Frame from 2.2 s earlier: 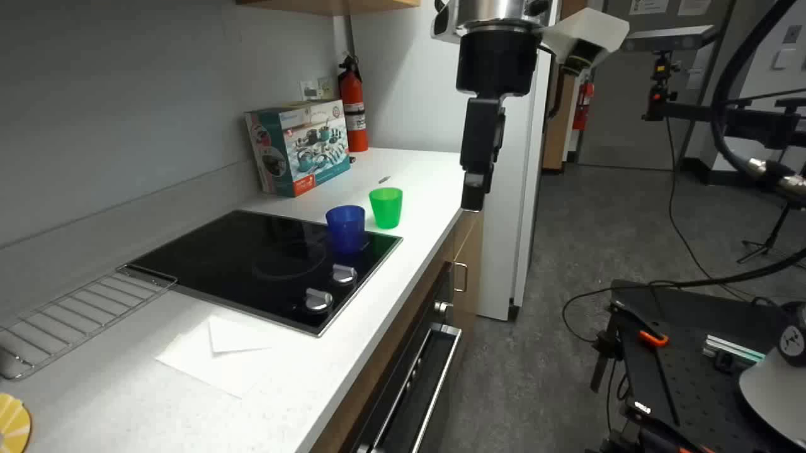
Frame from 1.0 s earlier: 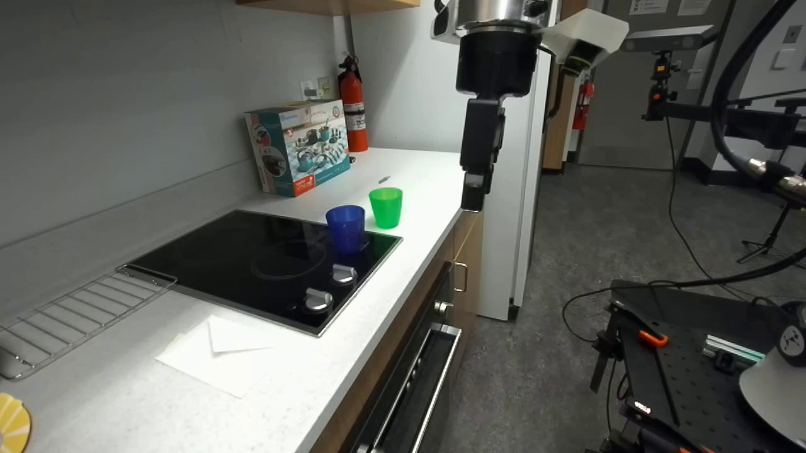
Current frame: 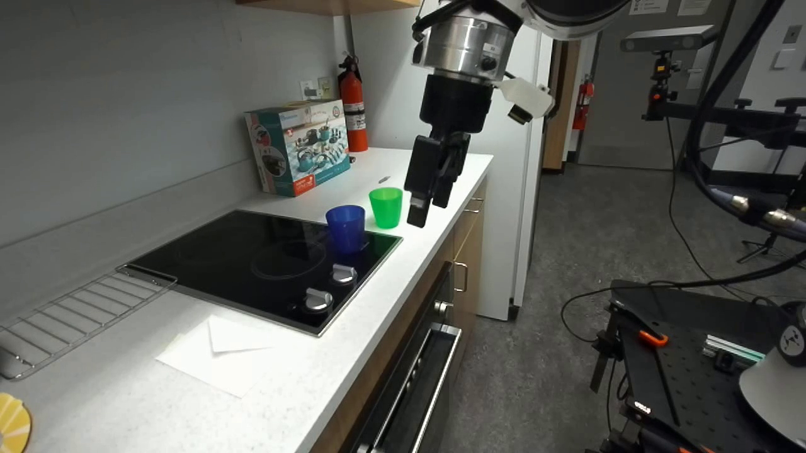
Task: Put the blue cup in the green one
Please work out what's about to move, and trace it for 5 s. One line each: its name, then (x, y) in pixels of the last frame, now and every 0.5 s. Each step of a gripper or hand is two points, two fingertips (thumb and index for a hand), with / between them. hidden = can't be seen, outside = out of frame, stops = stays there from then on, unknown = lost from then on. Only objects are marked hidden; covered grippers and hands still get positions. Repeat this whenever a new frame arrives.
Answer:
human hand: outside outside outside outside outside outside (784, 40)/(762, 40) (795, 35)/(777, 34) (802, 30)/(789, 24) (802, 34)/(787, 30) outside
gripper: (438, 205)/(417, 223) (434, 206)/(411, 224) (436, 210)/(414, 229) (424, 235)/(399, 256) (409, 232)/(377, 246) (388, 211)/(352, 221) (374, 209)/(334, 215) (377, 215)/(335, 218) (376, 206)/(335, 207) (394, 202)/(353, 203) (400, 212)/(361, 215)

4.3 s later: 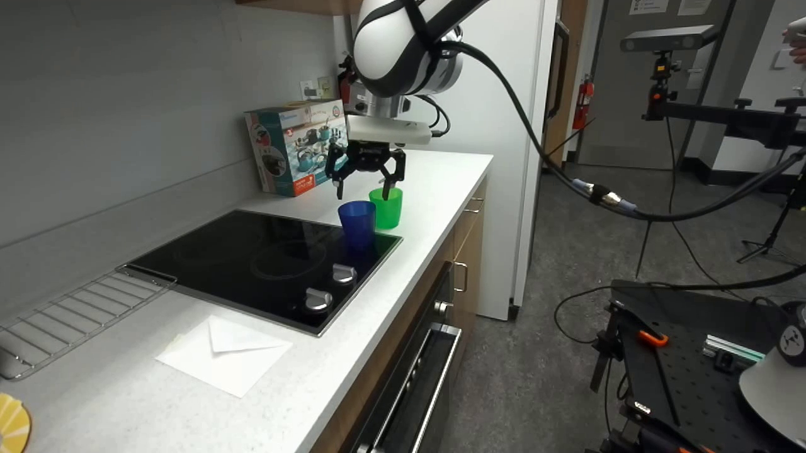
blue plastic cup: (358, 224) (358, 224) (358, 224) (359, 224) (366, 222) (367, 208) (364, 187) (376, 169) (388, 171) (379, 177) (380, 181)
human hand: (802, 34)/(787, 30) outside outside outside outside outside outside (801, 12)/(785, 10) (797, 26)/(777, 25) stops
gripper: (384, 198)/(342, 197) (403, 209)/(363, 213) (397, 224)/(361, 228) (383, 226)/(369, 228) (385, 223)/(383, 223) (383, 208)/(381, 209) (379, 187)/(377, 187) (392, 170)/(390, 170) (405, 172)/(404, 172) (392, 182)/(390, 182) (392, 193)/(391, 193)

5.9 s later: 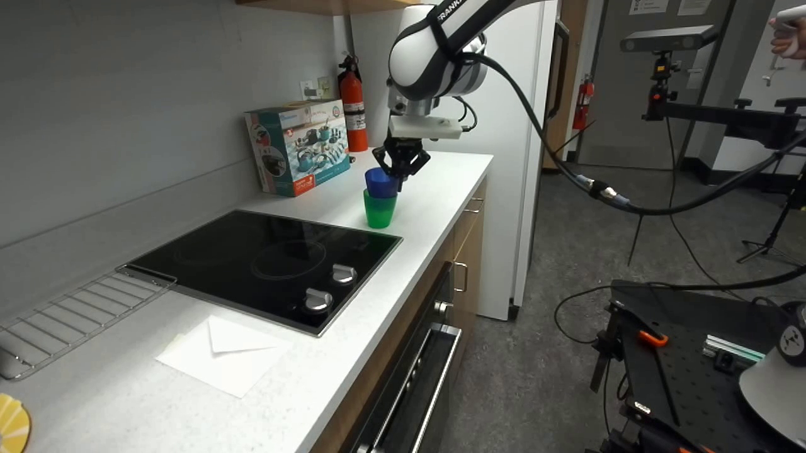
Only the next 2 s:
human hand: (792, 25)/(772, 23) (796, 9)/(777, 5) outside outside outside
gripper: (398, 190)/(395, 190) (403, 182)/(380, 182) (410, 179)/(373, 182) (398, 180)/(361, 185) (386, 201)/(350, 211)

